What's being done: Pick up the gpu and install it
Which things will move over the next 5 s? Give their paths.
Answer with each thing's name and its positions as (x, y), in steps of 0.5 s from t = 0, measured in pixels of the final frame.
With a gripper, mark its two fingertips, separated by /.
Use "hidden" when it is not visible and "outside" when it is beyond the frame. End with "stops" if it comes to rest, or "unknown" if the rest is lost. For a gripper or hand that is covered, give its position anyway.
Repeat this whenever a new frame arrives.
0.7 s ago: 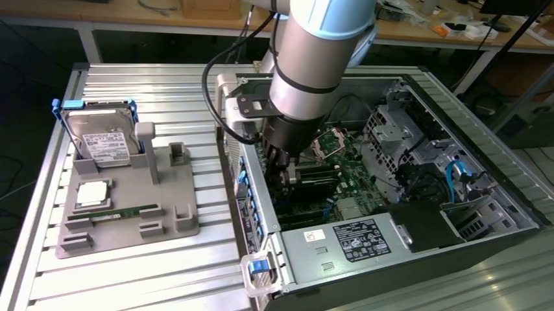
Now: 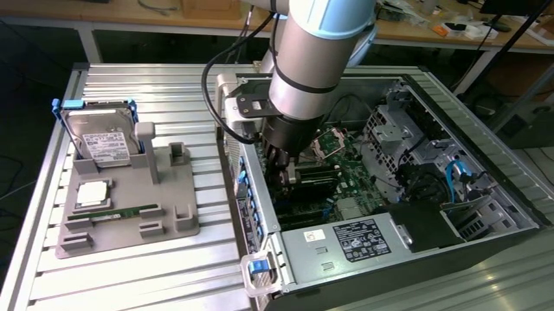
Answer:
grey plastic pressing tool: (285, 180) (285, 180) (286, 179) (287, 177) (288, 174) (288, 169) (287, 167) (286, 166) (285, 165) (284, 164) (280, 165)
gripper: (256, 186)/(256, 186) (256, 185)/(256, 186) (257, 182)/(257, 183) (258, 179)/(258, 179) (259, 178)/(259, 178) (260, 173)/(260, 173) (260, 173)/(260, 173) (259, 172)/(259, 172) (258, 169)/(258, 170) (255, 170)/(256, 170) (252, 170)/(252, 170)

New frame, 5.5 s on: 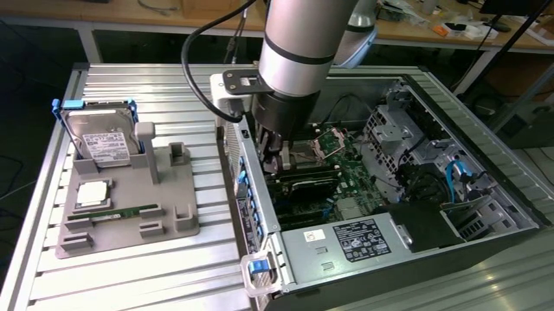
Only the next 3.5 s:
grey plastic pressing tool: (277, 165) (276, 165) (276, 166) (276, 165) (278, 161) (280, 158) (284, 156) (290, 156)
gripper: (249, 170)/(249, 171) (248, 171)/(248, 171) (248, 172)/(248, 173) (249, 168)/(249, 168) (249, 163)/(249, 164) (250, 163)/(250, 164) (259, 162)/(259, 163) (264, 162)/(264, 162)

